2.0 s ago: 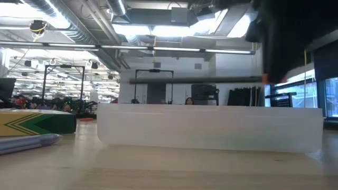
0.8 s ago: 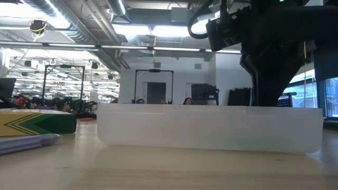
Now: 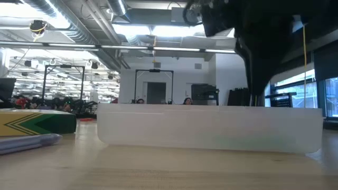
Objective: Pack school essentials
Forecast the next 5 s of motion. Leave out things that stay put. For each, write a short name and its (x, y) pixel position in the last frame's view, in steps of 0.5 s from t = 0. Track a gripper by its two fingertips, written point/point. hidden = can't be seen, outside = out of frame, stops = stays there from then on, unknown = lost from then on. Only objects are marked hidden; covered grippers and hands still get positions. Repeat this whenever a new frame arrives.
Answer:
yellow and green crayon box: (35, 122) (35, 122) (35, 122) (35, 122) (35, 122) (35, 122) (35, 122) (35, 122) (35, 121) (40, 108) (43, 108)
robot's left gripper: outside outside (34, 21)/(30, 16) (36, 24)/(32, 18) (32, 22)/(28, 16) (33, 23)/(29, 17) (35, 52)/(23, 35) (33, 86)/(12, 74) (36, 109)/(29, 104) (33, 128)/(16, 133) (35, 130)/(19, 135)
robot's right gripper: (257, 94)/(253, 93) (226, 7)/(223, 16) outside outside outside outside outside outside outside outside outside

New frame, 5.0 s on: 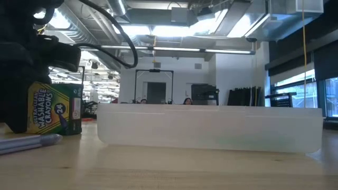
yellow and green crayon box: (43, 108) (43, 108) (43, 108) (38, 106) (69, 85) (110, 59) (151, 33) (164, 64) (167, 79) (167, 96) (168, 107)
robot's left gripper: (35, 130)/(19, 135) (43, 127)/(28, 133) (44, 127)/(33, 131) (40, 128)/(34, 130) (56, 77)/(50, 69) (105, 42)/(98, 24) (157, 58)/(156, 45) (171, 85)/(170, 75) (171, 110)/(170, 101) (172, 109)/(170, 99) (172, 113)/(169, 96)

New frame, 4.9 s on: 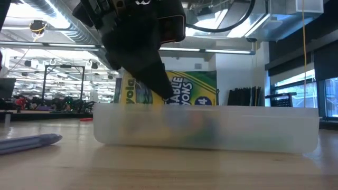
yellow and green crayon box: (168, 107) (169, 107) (170, 128) stops
robot's left gripper: (171, 112)/(169, 96) (176, 109)/(177, 92) (179, 100)/(183, 86) (137, 59)/(132, 41) (73, 29)/outside (44, 27)/outside (42, 18)/outside (15, 9)/outside (29, 65)/outside (14, 119)/outside (12, 139)/outside

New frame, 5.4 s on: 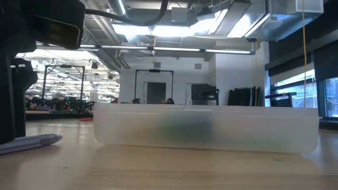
light purple pen: (18, 144) (8, 144) (1, 137) (1, 137) (1, 137) (1, 137) (1, 137) (1, 137) hidden hidden hidden
robot's left gripper: (16, 151)/(3, 152) (14, 146)/(4, 154) (23, 108)/outside outside outside outside outside outside outside outside outside

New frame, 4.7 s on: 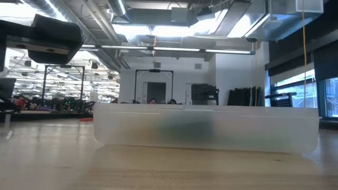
light purple pen: hidden hidden hidden (134, 17) (184, 20) (198, 48) (207, 82) (208, 94) (209, 95) (205, 122) (203, 141)
robot's left gripper: outside outside (4, 73)/outside (162, 4)/outside outside (231, 44)/(233, 41) (230, 76)/(232, 75) (226, 91)/(228, 90) (225, 93)/(227, 92) (224, 93)/(229, 92) (177, 61)/(177, 57)

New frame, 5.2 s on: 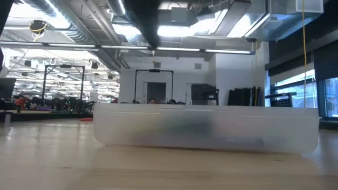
robot's left gripper: (155, 47)/(156, 44) (103, 39)/(108, 38) (85, 68)/(90, 68) (84, 91)/(90, 92) (89, 103)/(96, 104) (83, 107)/(90, 108) (82, 107)/(89, 109) (82, 108)/(89, 109) (80, 109)/(88, 111) (78, 109)/(85, 111) (76, 110)/(86, 112)
robot's right gripper: outside outside outside outside (187, 7)/(192, 8) (175, 17)/(180, 17) (150, 19)/(153, 22) stops

